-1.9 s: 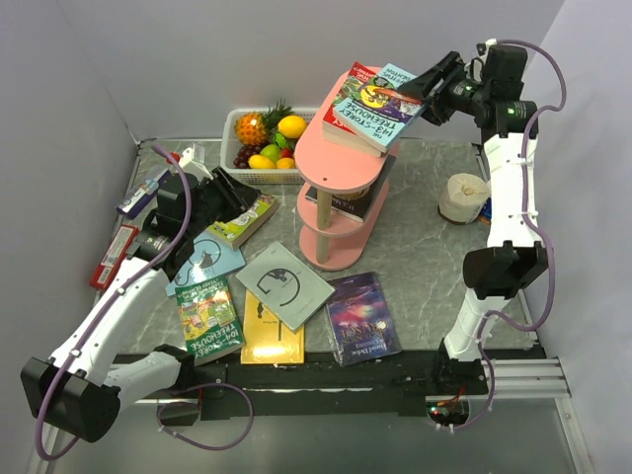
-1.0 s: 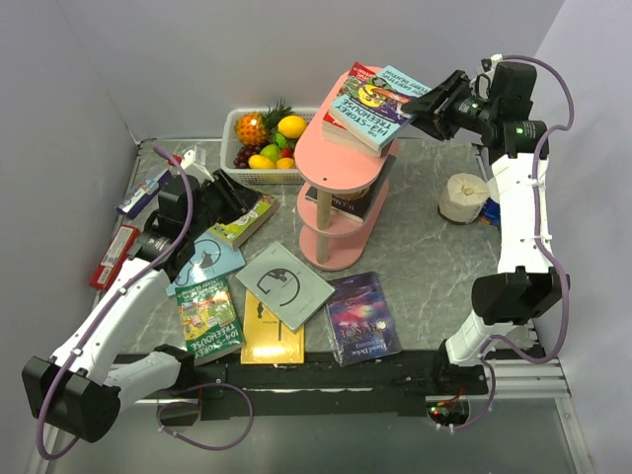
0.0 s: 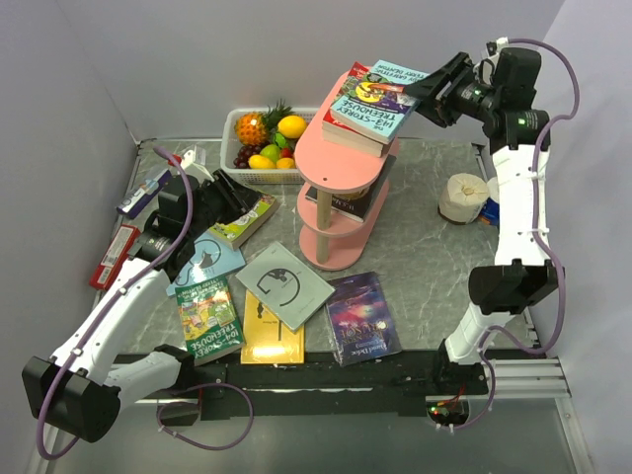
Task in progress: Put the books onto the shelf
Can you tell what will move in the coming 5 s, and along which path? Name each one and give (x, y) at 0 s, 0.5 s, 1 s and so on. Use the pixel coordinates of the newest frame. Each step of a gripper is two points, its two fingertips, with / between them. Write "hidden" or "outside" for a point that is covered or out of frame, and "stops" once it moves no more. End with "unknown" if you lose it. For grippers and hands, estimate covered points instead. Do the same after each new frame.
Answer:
robot's left gripper: (251, 198)/(260, 193) (251, 198)/(260, 193) (252, 198)/(260, 193) (252, 198)/(260, 193) (252, 198)/(260, 193) (252, 199)/(261, 194) (244, 114)/(254, 107) (282, 114)/(290, 108) (293, 109)/(300, 104) stops
robot's right gripper: (405, 89)/(413, 104) (404, 98)/(414, 113) (405, 100)/(413, 112) (406, 101)/(418, 119) (411, 109)/(417, 116) (406, 105)/(412, 112) (399, 106)/(407, 115) (402, 104)/(408, 112) (402, 98)/(408, 105) (404, 101)/(412, 110) (405, 94)/(412, 102)

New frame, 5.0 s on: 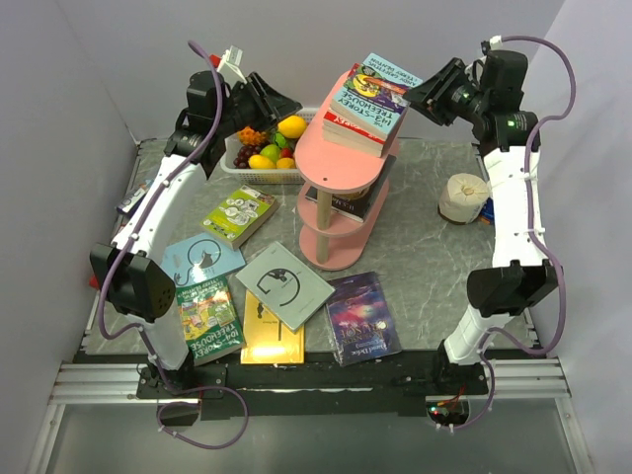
robot's left gripper: (294, 110)/(301, 105) (296, 113)/(302, 108) (297, 112)/(303, 107) (297, 112)/(303, 107) (296, 87)/(302, 81) (307, 91)/(312, 85) (314, 111)/(317, 107) (312, 106)/(318, 100) stops
robot's right gripper: (405, 95)/(412, 103) (403, 91)/(410, 98) (396, 91)/(403, 99) (397, 94)/(405, 102) (399, 102)/(407, 110) (382, 106)/(391, 115) (385, 115)/(393, 123) (384, 119)/(392, 127) stops

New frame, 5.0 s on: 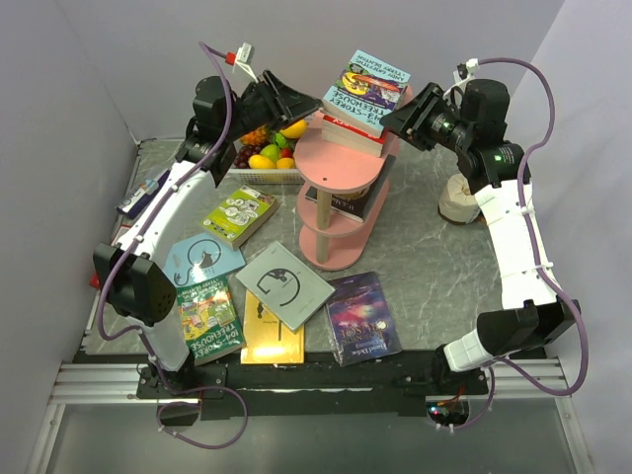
robot's left gripper: (317, 106)/(321, 102) (311, 106)/(318, 99) (308, 93)/(316, 85) (324, 98)/(329, 93) (324, 101)/(327, 98) (322, 102)/(325, 99) (322, 104)/(325, 101) (323, 105)/(327, 102) (317, 105)/(321, 102) (292, 84)/(298, 77) (301, 79)/(305, 74)
robot's right gripper: (381, 119)/(390, 127) (381, 119)/(390, 127) (381, 119)/(390, 127) (381, 119)/(390, 127) (383, 120)/(389, 126) (379, 122)/(384, 127) (381, 125)/(386, 130) (381, 128)/(386, 132) (398, 124)/(409, 133) (411, 144)/(420, 151) (417, 168)/(424, 174)

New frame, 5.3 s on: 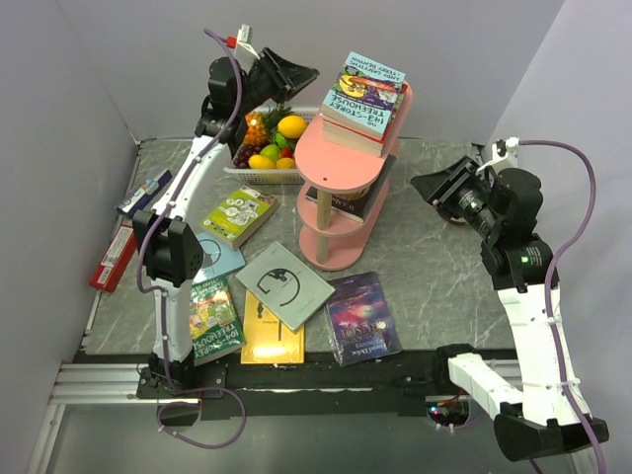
pale grey-green book with a large G: (285, 285) (285, 285) (285, 285) (285, 285) (285, 285) (286, 285) (288, 284) (291, 283) (292, 287) (294, 292) (306, 312)
dark purple galaxy-cover book: (361, 318) (361, 318) (361, 318) (361, 318) (361, 318) (361, 318) (361, 318) (362, 319) (363, 326) (364, 334) (364, 335)
robot's left gripper: (314, 76)/(317, 71) (328, 79)/(330, 76) (335, 86)/(338, 83) (292, 88)/(296, 80) (257, 193)/(265, 188) (257, 299)/(264, 295) (263, 298)/(269, 294) (264, 298)/(270, 294) (264, 298)/(271, 294) (265, 297)/(271, 293) (258, 297)/(266, 292)
robot's right gripper: (415, 178)/(422, 183) (415, 178)/(422, 183) (413, 181)/(420, 186) (414, 182)/(423, 188) (383, 273)/(395, 278) (349, 285)/(361, 290) (330, 286)/(344, 291) (331, 272)/(347, 274) (312, 285)/(325, 282) (316, 308)/(318, 309) (327, 329)/(329, 328)

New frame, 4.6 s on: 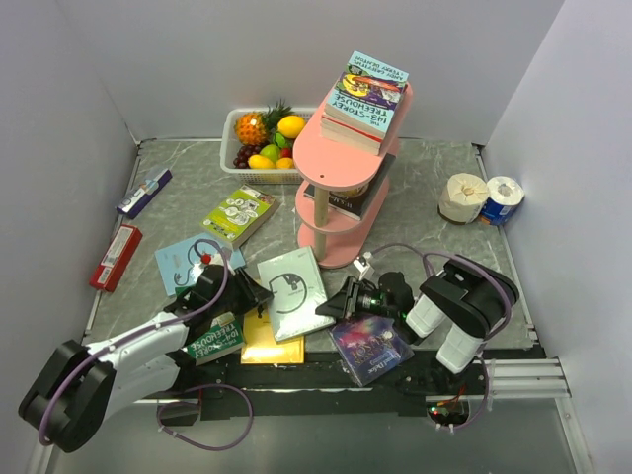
pale grey-green book with a large G: (295, 293) (312, 313) (347, 294) (387, 256) (415, 226) (413, 214) (404, 205) (394, 195) (380, 185) (362, 177) (355, 175)
robot's left gripper: (265, 298)/(271, 294) (257, 290)/(265, 286) (252, 278)/(261, 274) (253, 274)/(262, 270) (255, 273)/(264, 269) (258, 269)/(267, 264) (259, 268)/(268, 263) (260, 264)/(269, 259) (259, 256)/(268, 251) (265, 236)/(273, 231) (266, 238)/(273, 233)
robot's right gripper: (316, 310)/(318, 311) (335, 328)/(338, 326) (372, 310)/(375, 309) (409, 282)/(413, 283) (427, 253)/(429, 255) (423, 238)/(426, 241) (410, 227)/(413, 231) (405, 210)/(407, 214) (391, 200)/(392, 203) (378, 192)/(379, 196) (371, 184)/(374, 192)

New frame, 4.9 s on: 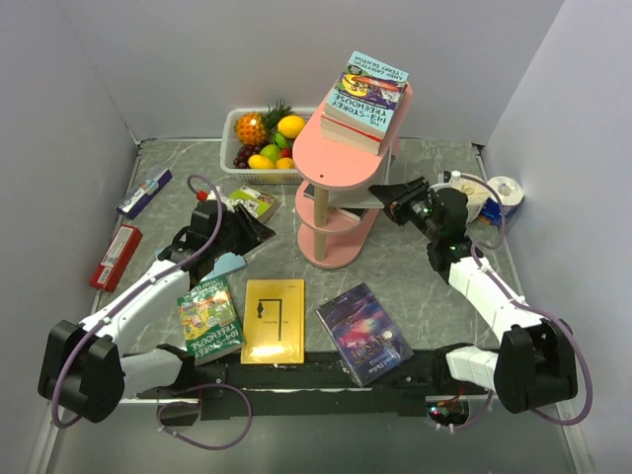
robot's left gripper: (265, 237)/(273, 232) (265, 237)/(273, 232) (262, 224)/(270, 218) (279, 167)/(286, 161) (300, 172)/(305, 166) (305, 161)/(310, 155) (305, 159)/(310, 153) (302, 144)/(307, 138) (307, 143)/(311, 137) (248, 165)/(253, 158) (257, 279)/(260, 277)
robot's right gripper: (373, 188)/(374, 192) (371, 184)/(382, 201) (400, 193)/(402, 195) (398, 200)/(398, 200) (390, 202)/(390, 202) (377, 206)/(377, 206) (369, 199)/(369, 199) (396, 184)/(400, 187) (384, 174)/(392, 184) (400, 215)/(409, 222) (347, 307)/(358, 307)

